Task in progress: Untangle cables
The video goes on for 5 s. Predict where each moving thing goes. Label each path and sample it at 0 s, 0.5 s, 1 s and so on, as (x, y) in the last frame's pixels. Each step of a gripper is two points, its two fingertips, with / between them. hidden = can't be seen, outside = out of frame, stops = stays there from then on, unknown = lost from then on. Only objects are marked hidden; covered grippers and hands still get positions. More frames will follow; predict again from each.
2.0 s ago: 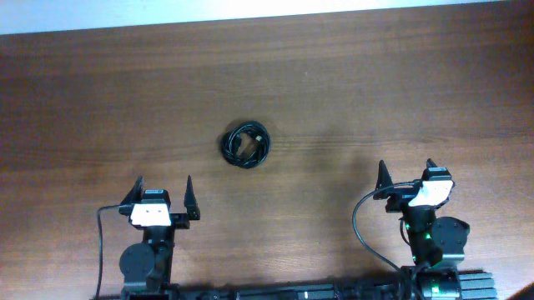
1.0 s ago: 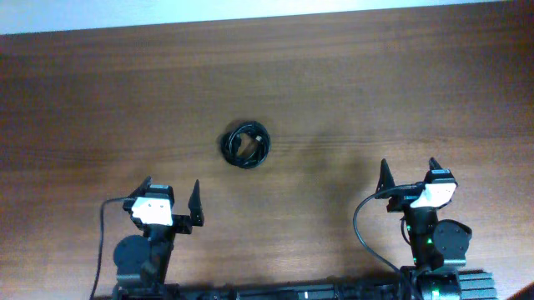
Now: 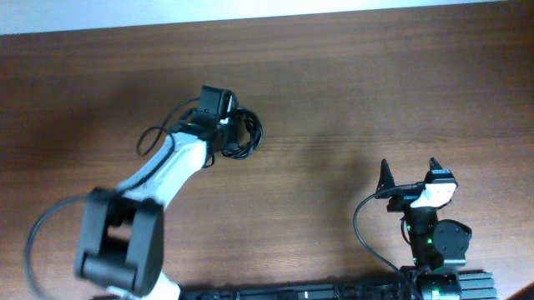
short black cable: (239, 134) (244, 138) (251, 137) (243, 128) (229, 118) (232, 121) (249, 137) (279, 127) (291, 123) (312, 124) (310, 125)
black cable with large plugs: (239, 134) (244, 138) (251, 137) (243, 128) (229, 115) (232, 117) (249, 132) (274, 126) (283, 123) (297, 126) (288, 136)
coiled black cable: (239, 134) (244, 138) (251, 137) (243, 127) (228, 112) (230, 114) (245, 112) (272, 119) (277, 115) (280, 121) (265, 137)
robot's left gripper: (226, 129)/(227, 129) (232, 136)/(232, 136) (237, 127)/(237, 127) (233, 125)/(234, 125) (212, 129)/(212, 128) (216, 131)/(217, 130) (223, 109)/(223, 109) (247, 137)/(248, 137) (273, 105)/(274, 105) (254, 108)/(270, 110) (154, 122)/(187, 103)
robot's right gripper: (385, 160)/(429, 159) (339, 194)/(363, 171) (276, 148)/(283, 145) (260, 144)/(260, 144) (238, 142)/(256, 139) (231, 160)/(252, 151) (255, 161)/(255, 161) (317, 117)/(321, 120) (293, 133)/(319, 134) (349, 121)/(373, 132) (229, 160)/(252, 146)

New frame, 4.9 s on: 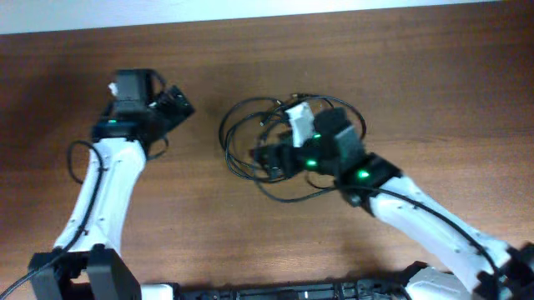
short black cable: (310, 125) (309, 123) (305, 125) (383, 108) (493, 83) (469, 55) (479, 60) (486, 63) stops
black cable with large plugs: (288, 136) (288, 136) (288, 136) (261, 137) (266, 143) (275, 140) (279, 139) (282, 139) stops
coiled black cable: (265, 137) (265, 137) (267, 135) (248, 135) (240, 142) (249, 138) (254, 136) stops
robot's left gripper: (157, 126)/(189, 102) (159, 120)/(195, 108) (229, 140)/(256, 137) (191, 157)/(191, 157) (181, 156)/(181, 156) (197, 147)/(202, 146) (210, 139)/(220, 137) (183, 117)/(219, 110) (138, 132)/(175, 117) stops
robot's right gripper: (254, 152)/(280, 137) (213, 144)/(218, 143) (251, 136)/(251, 136) (523, 54)/(523, 54) (524, 103)/(525, 104) (468, 83)/(502, 98) (365, 107)/(400, 121) (296, 126)/(332, 124) (203, 159)/(227, 145) (201, 173)/(214, 162) (225, 186)/(240, 174)

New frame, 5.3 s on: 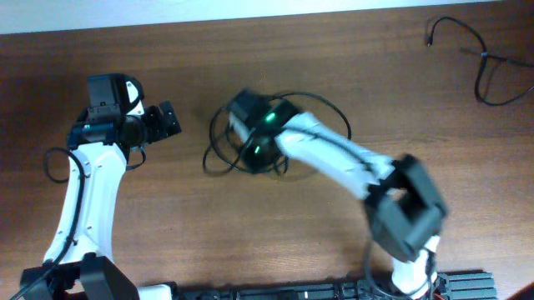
black cable with large plugs: (285, 133) (303, 147) (284, 151) (370, 130) (495, 115) (473, 154) (496, 187) (499, 182) (511, 173) hidden (509, 175)
coiled black cable: (254, 135) (261, 129) (262, 129) (265, 129) stops
robot's right gripper: (252, 169)/(252, 169) (296, 133)/(318, 125) (257, 182)/(257, 182) (297, 80)/(297, 80) (520, 49)/(521, 49) outside outside outside outside outside (499, 118)/outside

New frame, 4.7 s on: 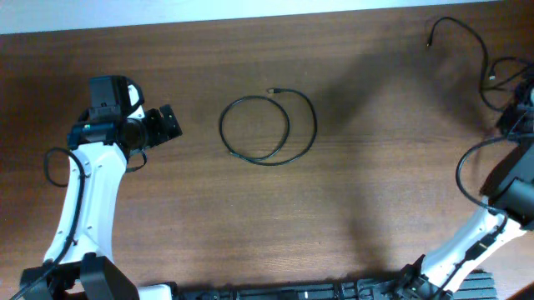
coiled black cable: (268, 128) (268, 128) (268, 128) (261, 131) (326, 57) (369, 66) (376, 73) stops
robot's right gripper: (523, 144)/(528, 146) (423, 76)/(462, 88) (278, 132)/(315, 141) (277, 160)/(283, 163) (335, 67)/(335, 67) (406, 80)/(407, 80) outside outside (501, 81)/outside (420, 138)/(462, 150) (410, 155)/(448, 167)

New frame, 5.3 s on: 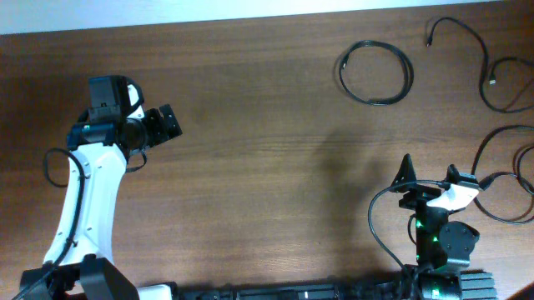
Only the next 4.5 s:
robot's left gripper: (139, 139)/(176, 122) (139, 139)/(176, 122) (131, 136)/(171, 120) (137, 196)/(178, 184) (133, 191)/(175, 182) (131, 181)/(176, 176) stops

